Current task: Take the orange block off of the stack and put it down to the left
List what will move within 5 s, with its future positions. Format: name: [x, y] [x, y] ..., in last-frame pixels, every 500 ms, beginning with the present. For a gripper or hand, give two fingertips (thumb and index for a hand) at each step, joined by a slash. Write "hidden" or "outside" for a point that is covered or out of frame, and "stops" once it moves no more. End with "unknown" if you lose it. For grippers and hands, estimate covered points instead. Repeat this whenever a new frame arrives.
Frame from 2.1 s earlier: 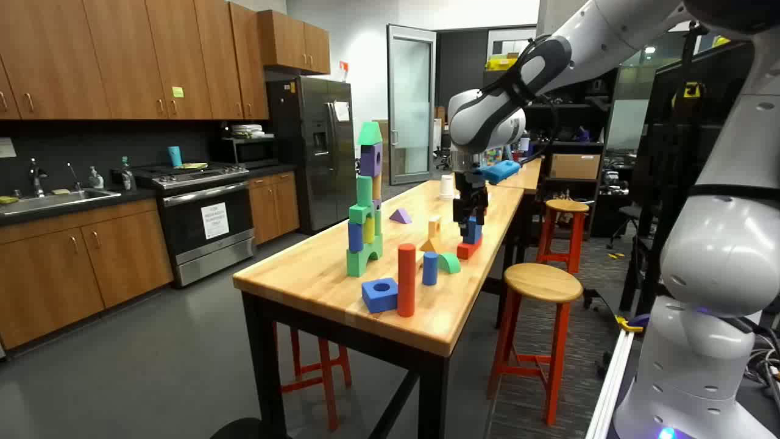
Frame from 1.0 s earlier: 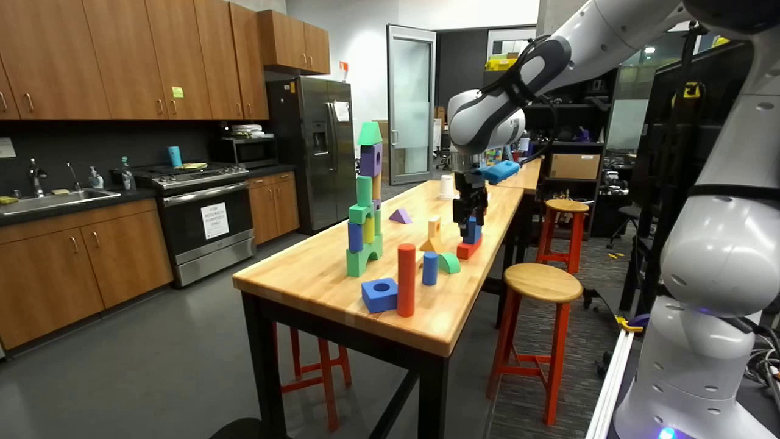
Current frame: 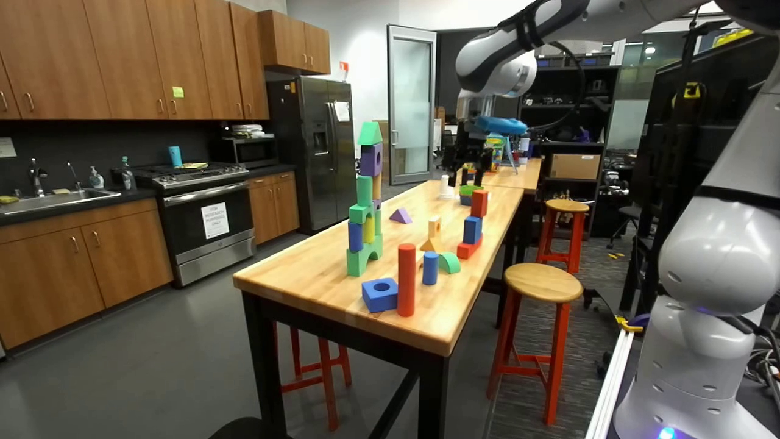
gripper: [475, 188]/[451, 189] [499, 178]/[473, 176] [497, 179]/[471, 178] [490, 193]/[462, 191] [487, 203]/[456, 198] [487, 198]/[456, 191] [497, 193]/[467, 188] [496, 191]/[467, 187] [489, 191]/[460, 185] [496, 193]/[467, 189] [499, 191]/[470, 189]

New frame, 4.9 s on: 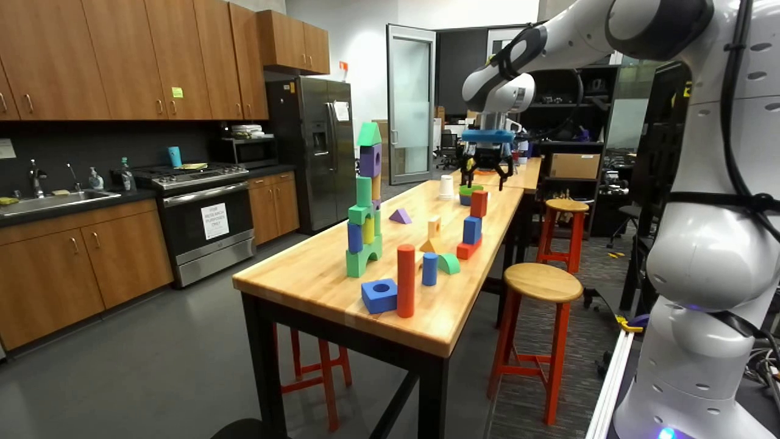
orange rectangular block: [479, 204] [479, 204] [479, 204] [479, 204] [478, 204] [475, 204] [467, 205] [465, 213] [466, 221] [460, 232] [459, 239]
gripper: [499, 191]/[471, 189] [497, 192]/[469, 189] [494, 195]/[466, 192] [492, 198]/[464, 195] [486, 201]/[469, 199] [483, 202]/[471, 200] [472, 200]/[460, 199] [472, 212]/[458, 211] [474, 220]/[461, 220] [465, 230]/[452, 230] [466, 239]/[452, 240]

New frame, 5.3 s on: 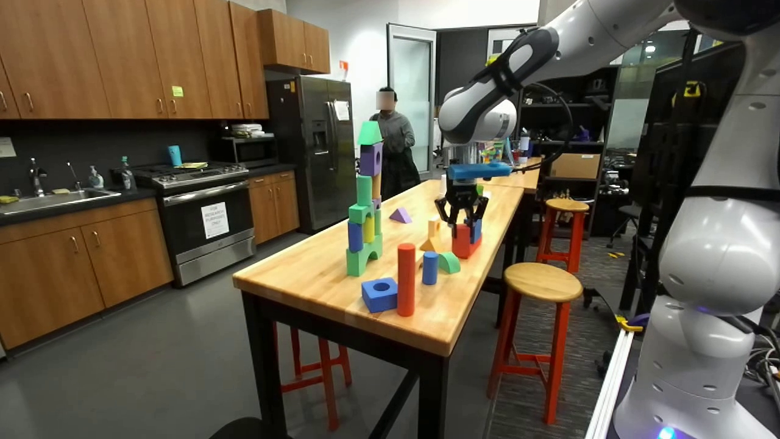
orange rectangular block: [461, 240] [469, 243] [461, 248] [453, 248] [446, 248] [441, 248] [440, 252] [439, 262] [440, 276] [442, 284] [442, 284]
passerby's hand: outside outside [323, 150]/[327, 155] [237, 154]/[241, 160] [151, 157]/[155, 165] outside outside outside outside outside outside
gripper: [468, 238]/[455, 240] [477, 240]/[464, 242] [469, 243]/[457, 247] [460, 241]/[450, 246] [453, 241]/[443, 247] [449, 242]/[439, 248] [448, 246]/[438, 252] [446, 255]/[437, 261] [446, 265]/[437, 271] [450, 266]/[433, 276] [450, 265]/[432, 276]

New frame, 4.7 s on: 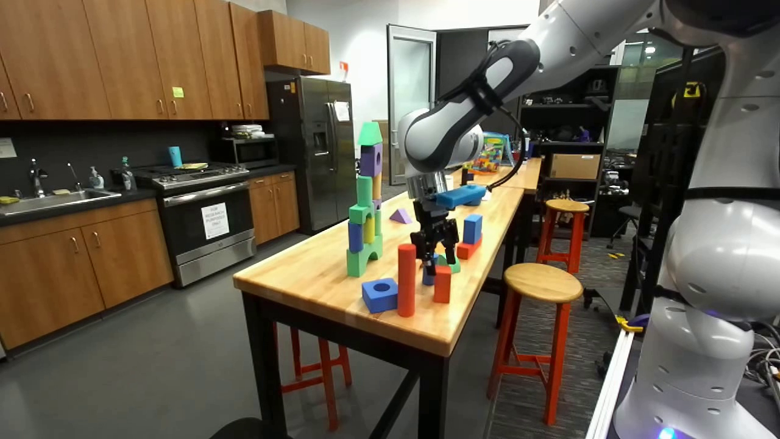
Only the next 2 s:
gripper: [450, 265]/[432, 276] [451, 265]/[432, 276] [456, 251]/[435, 262] [475, 228]/[455, 240] [490, 219]/[466, 226]

